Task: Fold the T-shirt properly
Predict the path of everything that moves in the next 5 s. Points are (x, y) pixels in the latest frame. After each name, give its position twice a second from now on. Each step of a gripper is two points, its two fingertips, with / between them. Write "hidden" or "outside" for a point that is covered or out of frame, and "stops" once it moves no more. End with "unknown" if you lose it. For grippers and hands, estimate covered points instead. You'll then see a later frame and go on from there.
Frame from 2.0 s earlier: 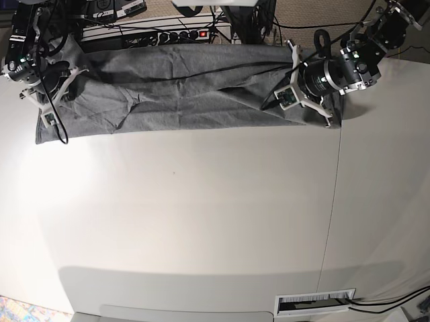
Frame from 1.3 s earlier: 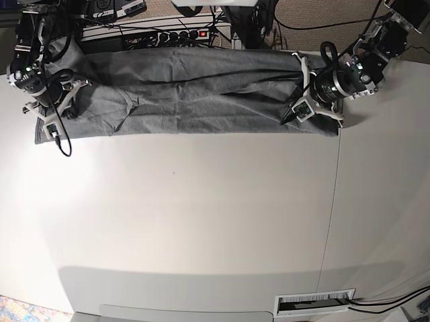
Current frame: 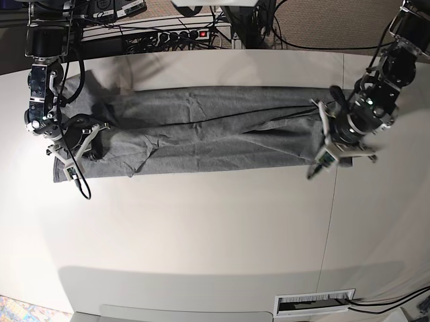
grey T-shirt: (200, 129) (200, 129) (200, 129) (200, 129) (193, 131) (173, 131) (167, 131) (165, 131) (163, 130) (162, 128) (165, 125)
robot's left gripper: (324, 150)/(323, 150) (359, 155)/(349, 151) (356, 131)/(349, 131) (332, 127)/(330, 127) (303, 137)/(302, 136) (244, 131)/(243, 130) (214, 131)/(213, 130) (203, 134)/(197, 127) (223, 130)/(220, 125) (235, 133)/(235, 133) (261, 135)/(261, 135)
robot's right gripper: (97, 147)/(97, 147) (97, 147)/(97, 147) (97, 147)/(97, 147) (97, 147)/(97, 147) (104, 149)/(104, 149) (107, 150)/(107, 150) (107, 150)/(107, 150) (107, 150)/(107, 150) (107, 150)/(107, 150) (106, 148)/(106, 148) (70, 148)/(69, 148)

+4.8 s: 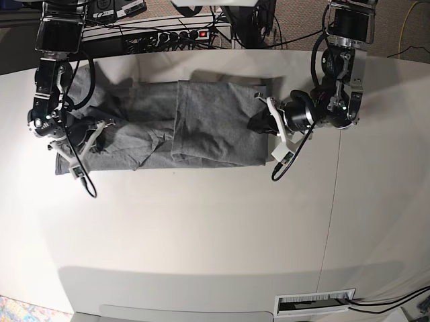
grey T-shirt: (161, 124) (171, 127) (175, 127) (175, 127) (175, 127) (178, 127) (177, 129) (177, 136) (197, 132) (208, 132) (217, 135)
robot's left gripper: (252, 131)/(252, 130) (270, 138)/(270, 138) (275, 135)/(274, 135) (274, 135)/(273, 134) (274, 135)/(273, 134) (274, 135)/(273, 135) (265, 133)/(264, 132) (224, 114)/(223, 113) (218, 111)/(217, 110) (219, 110)/(218, 110) (247, 132)/(247, 132)
robot's right gripper: (97, 142)/(97, 142) (56, 138)/(43, 140) (78, 124)/(67, 125) (87, 129)/(69, 130) (91, 125)/(76, 123) (112, 128)/(99, 126) (111, 130)/(109, 130) (130, 153)/(128, 154) (209, 138)/(207, 140) (229, 129)/(220, 137) (237, 133)/(229, 142)

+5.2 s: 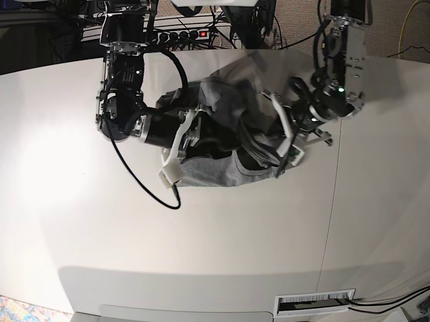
grey T-shirt: (217, 135) (217, 135) (217, 135) (218, 137) (223, 142) (225, 142) (226, 142) (226, 142) (226, 142) (227, 143) (234, 146)
robot's left gripper: (270, 139)/(269, 138) (265, 127)/(265, 126) (197, 95)/(196, 94) (215, 94)/(214, 94) (268, 117)/(267, 116) (284, 153)/(283, 152) (290, 167)/(290, 167) (275, 160)/(262, 152) (271, 157)/(260, 150) (261, 156)/(249, 150) (265, 168)/(264, 167)
robot's right gripper: (236, 135)/(228, 144) (159, 177)/(158, 177) (173, 179)/(173, 179) (173, 175)/(173, 175) (169, 138)/(168, 138) (177, 111)/(177, 111) (186, 112)/(185, 112) (178, 120)/(178, 120) stops

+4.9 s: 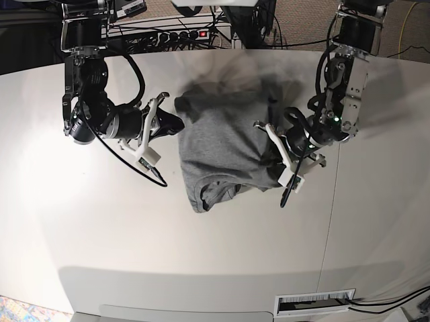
grey T-shirt: (230, 146) (246, 147) (262, 148) (275, 150) (275, 150) (275, 150) (275, 150) (275, 150) (289, 171) (320, 188) (326, 192)
robot's left gripper: (264, 167)/(263, 167) (274, 168)/(273, 167) (293, 153)/(293, 152) (310, 181)/(304, 178) (290, 188)/(290, 187) (311, 204)/(310, 203) (295, 225)/(295, 225) (269, 161)/(269, 160) (290, 176)/(289, 176) (324, 197)/(324, 197) (339, 194)/(338, 194)
robot's right gripper: (177, 120)/(177, 120) (175, 120)/(175, 120) (175, 120)/(175, 120) (177, 124)/(177, 124) (191, 135)/(190, 135) (203, 133)/(203, 134) (200, 133)/(199, 133) (194, 135)/(194, 135) (194, 134)/(193, 134) (181, 129)/(180, 129) (171, 128)/(171, 129)

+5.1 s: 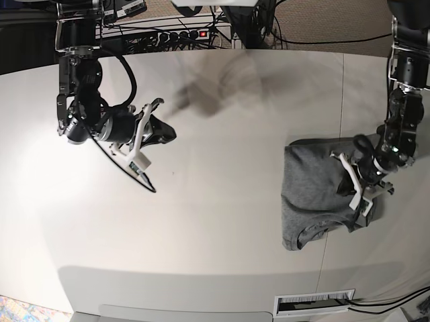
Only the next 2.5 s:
robot's left gripper: (339, 196)/(339, 196) (331, 165)/(330, 165) (354, 91)/(353, 91) (345, 17)/(345, 17) outside outside
robot's right gripper: (169, 130)/(169, 130) (132, 114)/(131, 115) (106, 70)/(106, 70) (111, 0)/(111, 1) outside outside

